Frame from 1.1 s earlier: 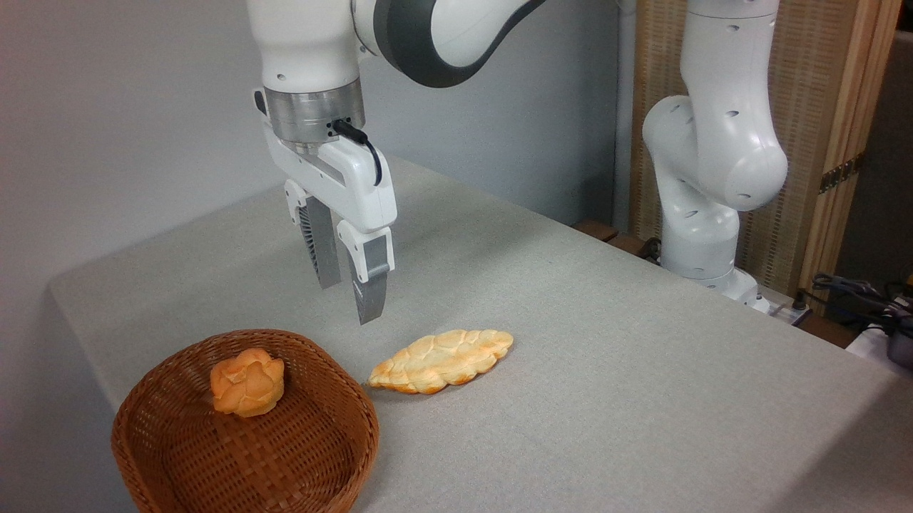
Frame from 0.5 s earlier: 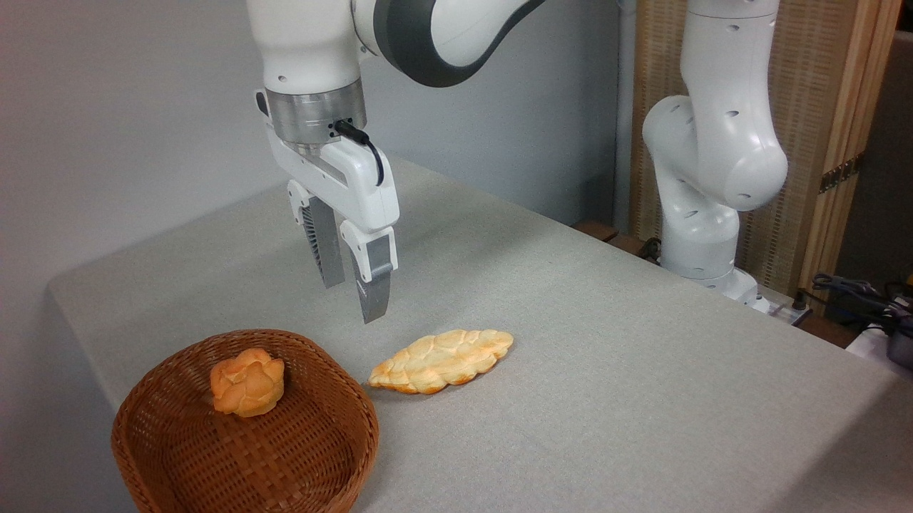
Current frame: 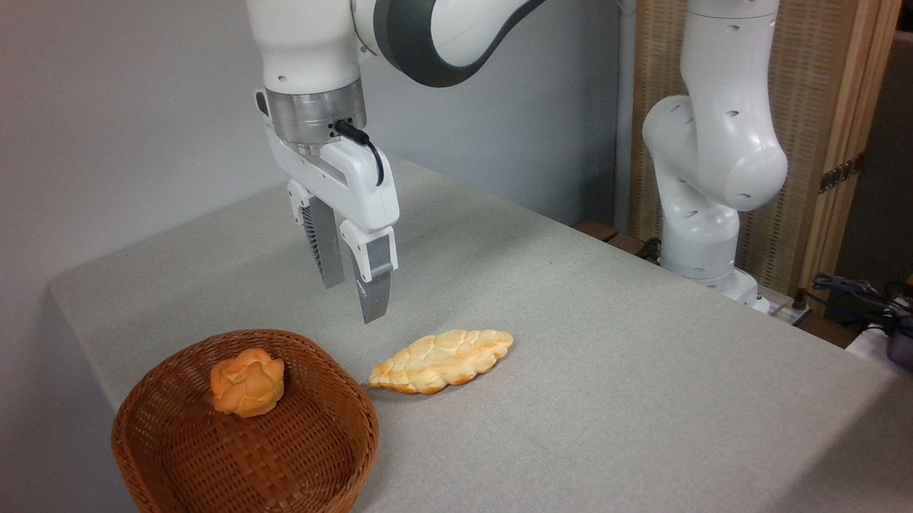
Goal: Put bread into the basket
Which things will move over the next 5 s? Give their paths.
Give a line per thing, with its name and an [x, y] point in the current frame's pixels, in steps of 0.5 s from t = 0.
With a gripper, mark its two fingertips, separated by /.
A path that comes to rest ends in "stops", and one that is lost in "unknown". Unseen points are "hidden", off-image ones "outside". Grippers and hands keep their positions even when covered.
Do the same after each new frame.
pale leaf-shaped bread: [441, 361] [441, 361] [441, 361] [441, 361] [440, 361] [440, 362] [411, 357] [340, 343] [270, 329] [251, 342] [252, 387]
white robot gripper with gray fingers: [334, 285]/[375, 319] [365, 284]/[407, 318] [400, 317]/[436, 355] [410, 344]/[442, 381] [412, 352]/[441, 386] [413, 356]/[440, 386] [387, 350]/[412, 380] [319, 331]/[343, 364] [251, 312]/[274, 348] [225, 316]/[258, 363] [215, 315]/[261, 365]

